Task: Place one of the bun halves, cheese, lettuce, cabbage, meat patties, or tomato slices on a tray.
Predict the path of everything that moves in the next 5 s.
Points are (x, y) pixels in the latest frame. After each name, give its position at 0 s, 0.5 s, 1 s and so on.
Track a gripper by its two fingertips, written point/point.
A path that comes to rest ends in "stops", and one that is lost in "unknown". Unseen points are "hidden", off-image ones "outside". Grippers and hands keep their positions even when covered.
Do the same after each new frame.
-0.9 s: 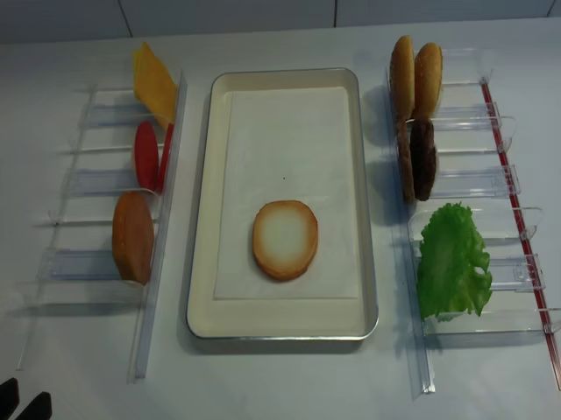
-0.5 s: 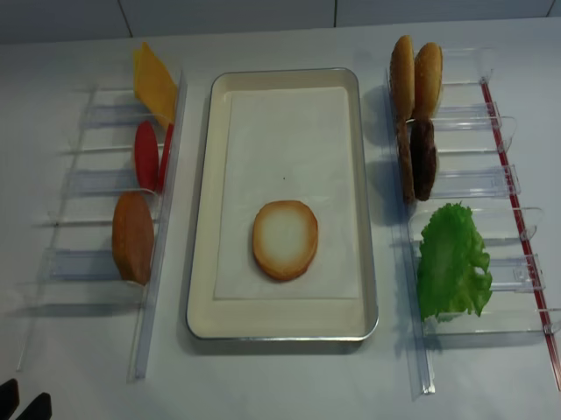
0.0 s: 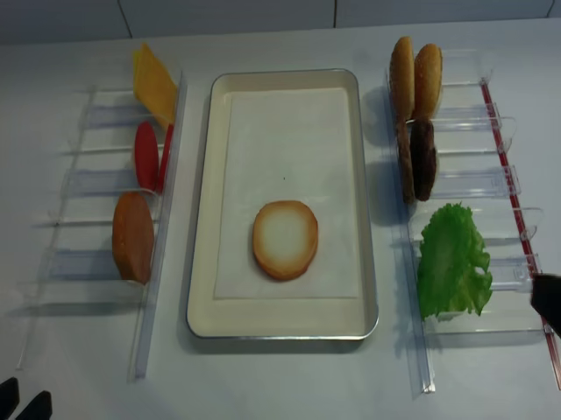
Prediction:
round green lettuce leaf: (437, 261) (437, 261) (437, 261) (437, 261) (437, 261) (433, 255) (419, 234) (404, 214) (326, 213) (264, 219) (263, 228)
right gripper: (532, 291)/(543, 306) (480, 265)/(496, 273) (440, 261)/(457, 272) (414, 257)/(432, 269) (413, 254)/(428, 264) (416, 246)/(425, 254) (409, 223)/(418, 232) (402, 201)/(411, 209) (328, 193)/(336, 203) (265, 191)/(272, 202) (264, 196)/(273, 208)

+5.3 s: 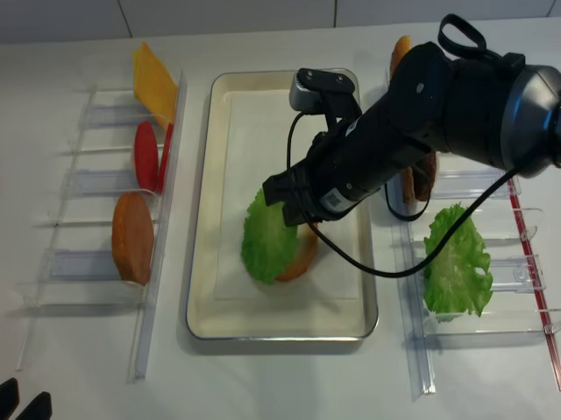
round green lettuce leaf: (270, 234) (282, 232) (286, 233) stops
right gripper: (274, 204)/(286, 216) (285, 204)/(299, 217) (280, 205)/(300, 224) (305, 179)/(323, 198) (330, 154)/(346, 172) (354, 128)/(369, 146) outside outside outside outside outside

